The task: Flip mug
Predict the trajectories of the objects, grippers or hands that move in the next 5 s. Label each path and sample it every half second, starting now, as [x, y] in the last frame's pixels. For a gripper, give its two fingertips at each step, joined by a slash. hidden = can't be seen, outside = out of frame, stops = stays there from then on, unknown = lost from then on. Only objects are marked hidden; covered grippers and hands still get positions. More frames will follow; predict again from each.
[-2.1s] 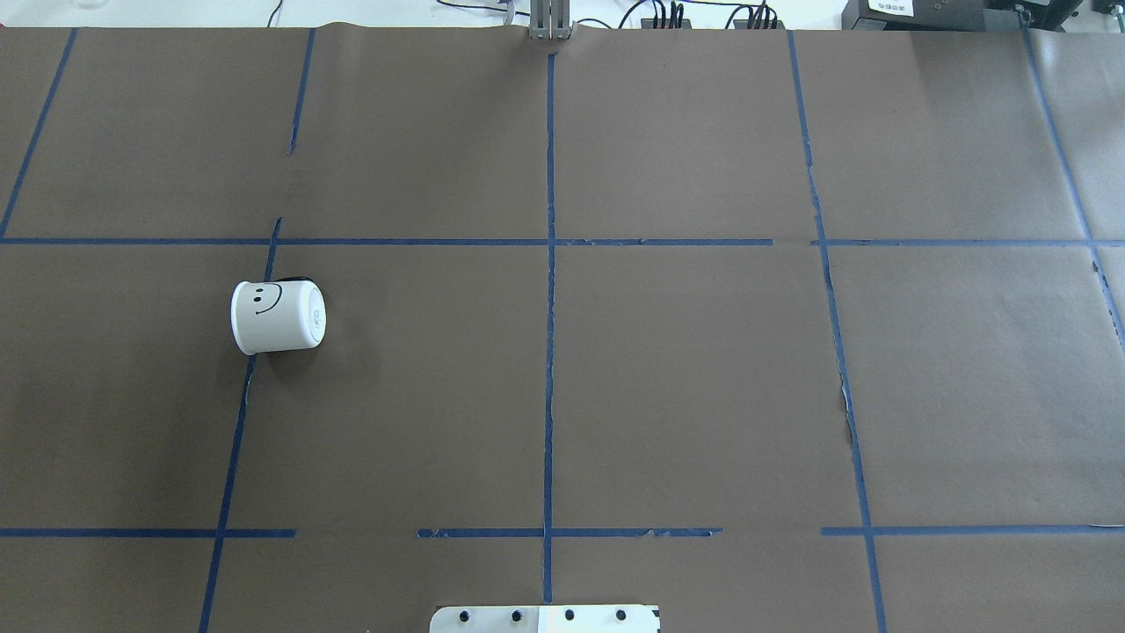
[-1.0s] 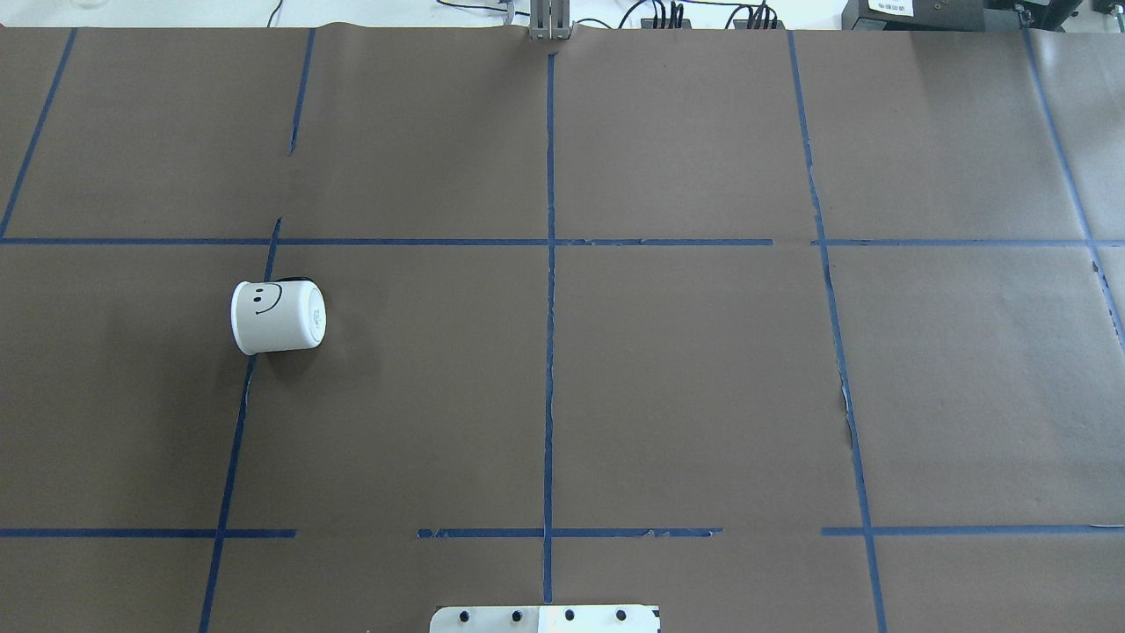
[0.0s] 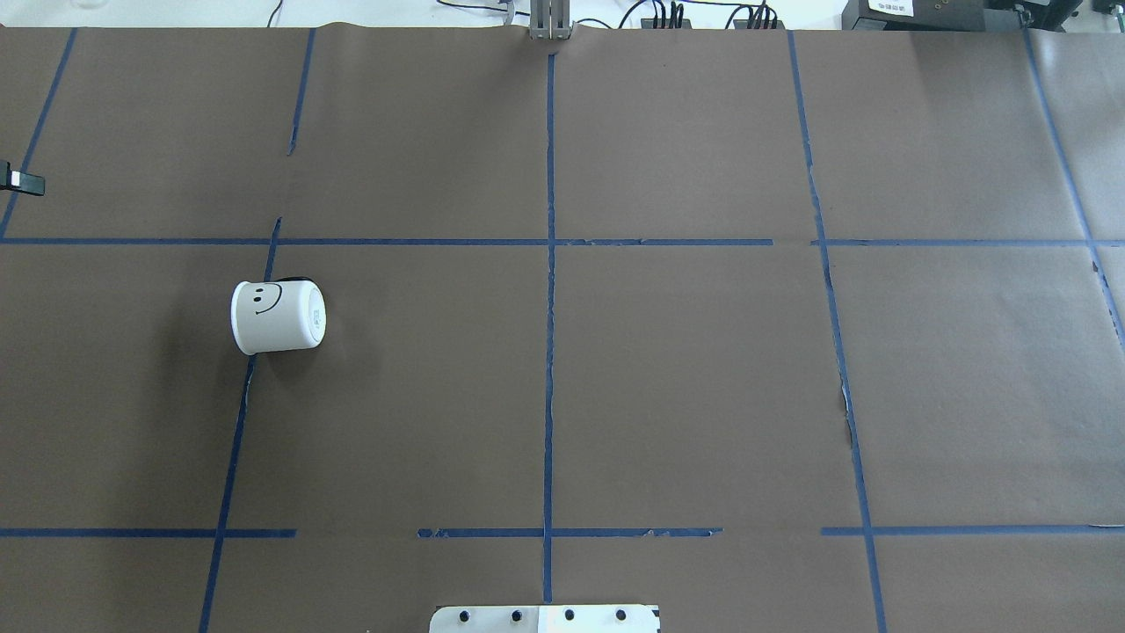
white smiley mug: [278, 316] [278, 316] [278, 316] [278, 316] [278, 316] [278, 316] [278, 316] [284, 314] [319, 303] [369, 286] [426, 253]
robot's left gripper: outside/[35, 188] [25, 218]/[60, 202] [93, 244]/[117, 222] [151, 269]/[163, 244] [217, 312]/[220, 285] [234, 318]/[238, 291] [264, 305]/[272, 277] [279, 299]/[286, 279] [320, 289]/[321, 288] [385, 266]/[386, 264] [454, 228]/[457, 226]

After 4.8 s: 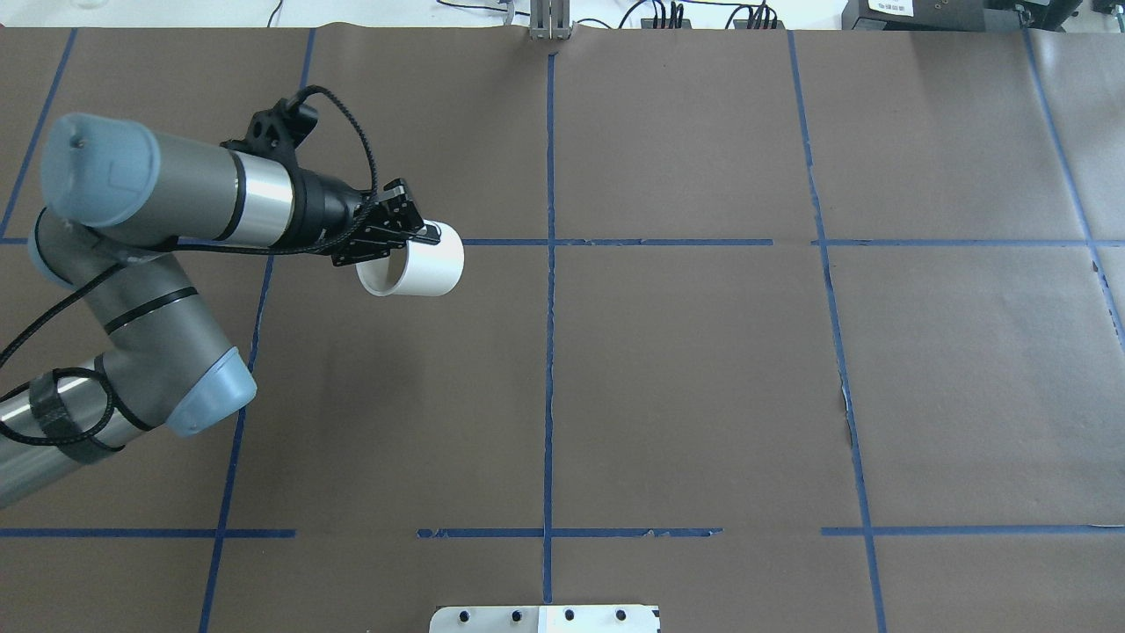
white smiley mug: [411, 258] [461, 239] [516, 254] [539, 275] [542, 288] [544, 302] stops
robot's left gripper: [434, 239]/[436, 237] [491, 221]/[494, 220] [555, 251]/[559, 251] [570, 279]/[574, 280] [565, 294]/[569, 294] [570, 308]/[573, 309] [568, 316]/[576, 317] [544, 297]/[608, 309] [504, 235]/[576, 245] [383, 174]/[456, 189] [222, 137]/[291, 161]

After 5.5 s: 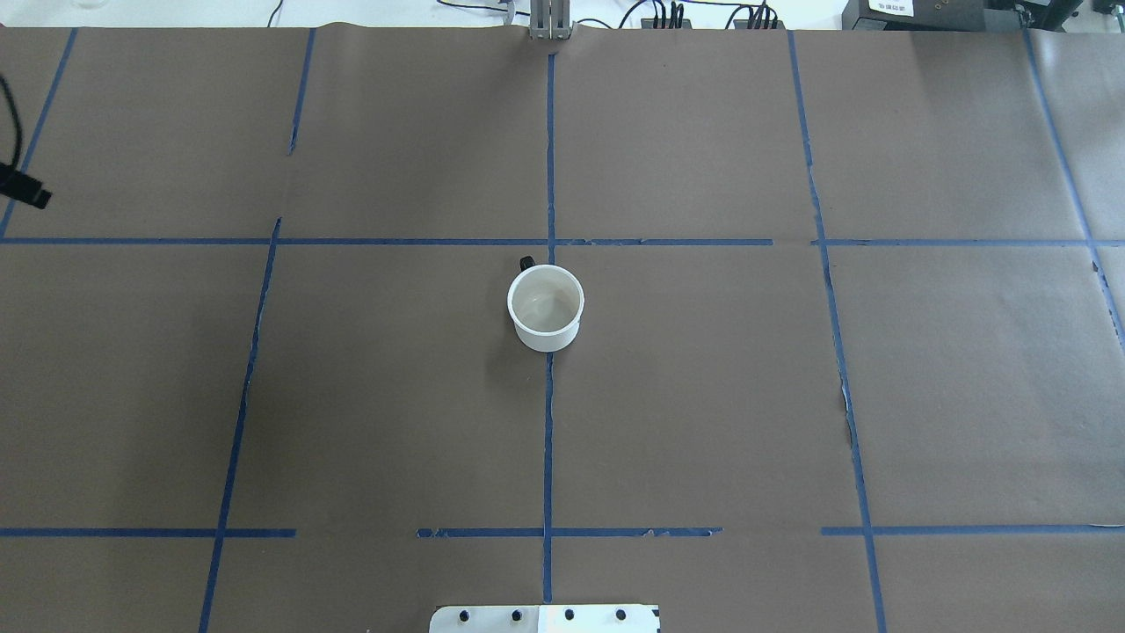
robot's left gripper: outside/[39, 199] outside outside outside outside outside outside outside stops

